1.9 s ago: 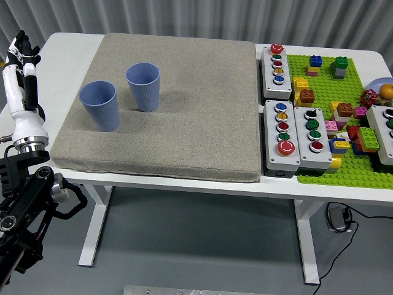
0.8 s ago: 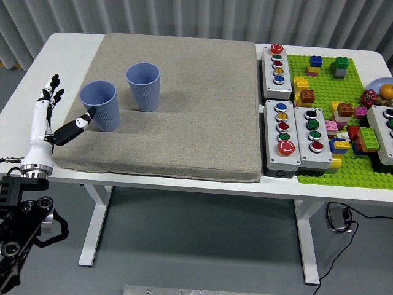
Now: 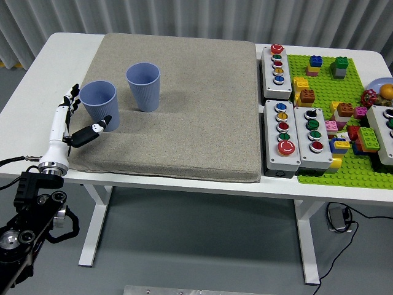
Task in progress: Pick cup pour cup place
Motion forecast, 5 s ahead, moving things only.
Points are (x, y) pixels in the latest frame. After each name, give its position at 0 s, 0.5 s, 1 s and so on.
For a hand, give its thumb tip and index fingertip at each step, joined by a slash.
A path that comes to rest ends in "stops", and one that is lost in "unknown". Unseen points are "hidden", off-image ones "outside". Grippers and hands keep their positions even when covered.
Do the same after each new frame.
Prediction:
blue plastic cup: (101, 105) (101, 105) (101, 105) (100, 105) (100, 105) (98, 100) (96, 78) (101, 68) (107, 62) (112, 60) (115, 58)
left robot hand: (110, 117)/(77, 85) (114, 118)/(85, 90) (117, 112)/(88, 87) (118, 109)/(88, 82) (118, 109)/(91, 88) (115, 102)/(89, 83) (114, 86)/(88, 60) (118, 82)/(98, 49) (121, 81)/(108, 43) (123, 80)/(116, 41) (124, 79)/(120, 39)

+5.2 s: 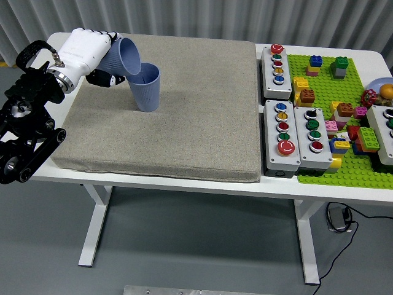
blue plastic cup: (116, 58) (120, 59) (115, 60) (113, 56) (113, 56) (114, 54) (115, 48) (114, 46) (114, 47) stops
left robot hand: (125, 78)/(122, 38) (128, 79)/(126, 38) (123, 80)/(123, 41) (120, 76)/(121, 37) (119, 76)/(122, 37) (119, 75)/(124, 35) (119, 69)/(126, 29) (118, 66)/(126, 26) (117, 67)/(125, 27) (116, 68)/(125, 29) (119, 67)/(128, 28)

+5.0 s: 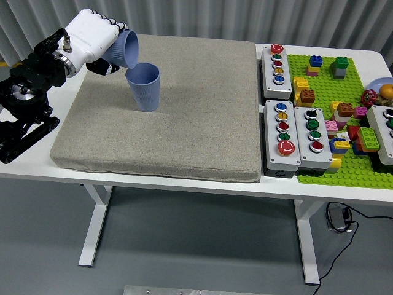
blue plastic cup: (116, 49) (86, 15) (74, 39) (84, 71) (93, 95) (100, 113) (102, 117) stops
left robot hand: (119, 67)/(128, 28) (106, 31)/(81, 0) (97, 44)/(62, 19) (106, 76)/(71, 54) (113, 99)/(81, 79) (119, 116)/(89, 96) (121, 119)/(91, 96) (124, 117)/(91, 90) (123, 115)/(87, 86) (117, 112)/(79, 81) (64, 81)/(44, 62)

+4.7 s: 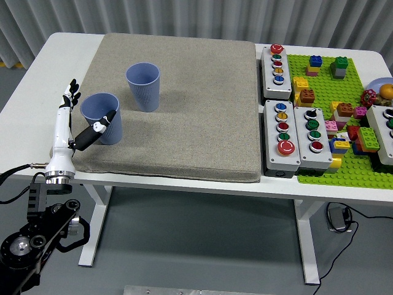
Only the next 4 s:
left robot hand: (114, 111)/(75, 79) (30, 61)/(23, 50) (13, 61)/(12, 57) (14, 63)/(14, 57) (14, 62)/(12, 55) (12, 60)/(9, 52) (9, 54)/(6, 45) (9, 55)/(7, 45) (11, 58)/(9, 49)

